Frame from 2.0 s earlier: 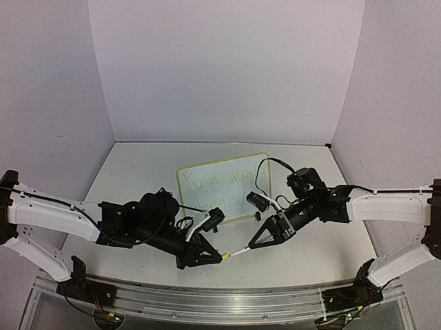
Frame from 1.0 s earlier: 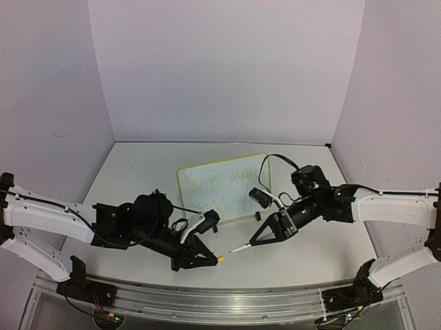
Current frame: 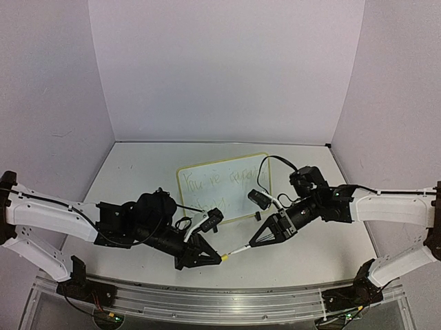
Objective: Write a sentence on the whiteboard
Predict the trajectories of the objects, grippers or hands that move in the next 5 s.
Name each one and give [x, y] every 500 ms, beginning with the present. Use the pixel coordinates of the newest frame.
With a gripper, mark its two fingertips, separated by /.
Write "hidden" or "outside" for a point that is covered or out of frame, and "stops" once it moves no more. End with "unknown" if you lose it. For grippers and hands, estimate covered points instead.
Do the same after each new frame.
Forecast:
white marker pen: [251, 245] [251, 245] [251, 246] [251, 246] [251, 247] [251, 250] [251, 248] [252, 239] [263, 212] [266, 205] [270, 211]
yellow marker cap: [221, 258] [223, 257] [224, 258] [224, 258] [225, 259] [225, 264] [224, 261] [216, 254] [187, 246] [156, 252] hidden
left gripper: [220, 263]/[222, 258] [221, 262]/[223, 258] [222, 263]/[224, 258] [222, 263]/[224, 259] [223, 264]/[225, 260] [223, 268]/[225, 264] [222, 265]/[224, 261] [214, 258]/[216, 254] [188, 249]/[189, 245] [157, 255]/[158, 251] [162, 258]/[163, 254]
right gripper: [251, 247]/[249, 243] [251, 248]/[249, 244] [251, 249]/[249, 245] [251, 249]/[249, 245] [251, 249]/[249, 245] [251, 252]/[249, 248] [251, 251]/[248, 246] [251, 242]/[250, 238] [261, 214]/[260, 210] [264, 208]/[264, 204] [268, 212]/[268, 208]

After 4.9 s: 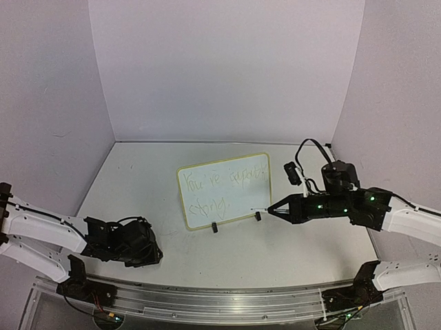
white marker pen: [270, 210] [271, 211] [271, 211] [274, 210] [275, 210] [276, 210] [276, 211] [276, 211] [276, 211] [271, 219] [258, 237]
yellow marker cap: hidden hidden hidden [162, 258] [162, 258] hidden hidden hidden hidden hidden [195, 261]
left gripper: [161, 258]/[163, 254] [171, 258]/[172, 254] [188, 260]/[189, 255] [186, 253]/[188, 248] [182, 257]/[183, 252] [174, 260]/[176, 255] [167, 266]/[170, 259] [164, 268]/[167, 263] [161, 268]/[164, 262] [160, 264]/[163, 259] [192, 265]/[194, 260]
right gripper: [268, 212]/[267, 208] [269, 213]/[268, 209] [269, 213]/[269, 209] [272, 212]/[271, 208] [273, 212]/[273, 208] [274, 212]/[273, 208] [274, 213]/[274, 209] [274, 213]/[274, 209] [274, 213]/[273, 209] [268, 221]/[267, 217] [257, 239]/[255, 235]

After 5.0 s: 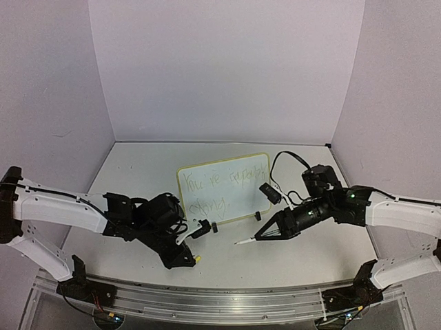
white marker pen: [257, 238] [251, 245] [249, 243] [248, 245] [247, 246] [243, 248] [239, 249] [235, 251] [232, 253] [249, 226] [303, 200]
yellow marker cap: [195, 261] [216, 249] [217, 253] [218, 254] [220, 256] [220, 257] [219, 258] [217, 259] [216, 260] [231, 230] [294, 200]
left gripper: [194, 265]/[196, 261] [214, 254]/[216, 249] [215, 258]/[217, 253] [216, 259]/[218, 254] [218, 260]/[219, 256] [218, 261]/[220, 257] [217, 262]/[218, 257] [215, 262]/[217, 258] [213, 264]/[215, 260] [209, 242]/[212, 237] [163, 197]/[167, 190]
right gripper: [256, 241]/[254, 237] [249, 248]/[247, 244] [249, 246]/[247, 242] [247, 247]/[245, 243] [245, 248]/[243, 244] [242, 250]/[240, 246] [237, 252]/[235, 248] [232, 254]/[230, 250] [228, 256]/[226, 252] [246, 229]/[245, 225] [298, 201]/[298, 197]

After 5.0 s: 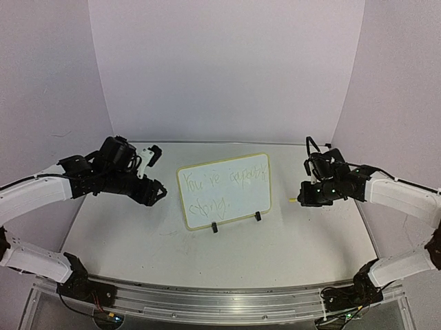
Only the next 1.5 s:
white marker pen: [303, 200] [296, 200] [291, 202] [287, 204]
yellow marker cap: [294, 200] [291, 195] [288, 194] [285, 193]
left gripper: [163, 197]/[167, 190] [146, 179]/[149, 172] [133, 187]/[134, 179] [120, 194]/[119, 186]
right gripper: [298, 201]/[298, 197] [295, 198]/[294, 191] [310, 201]/[311, 193] [325, 204]/[328, 195]

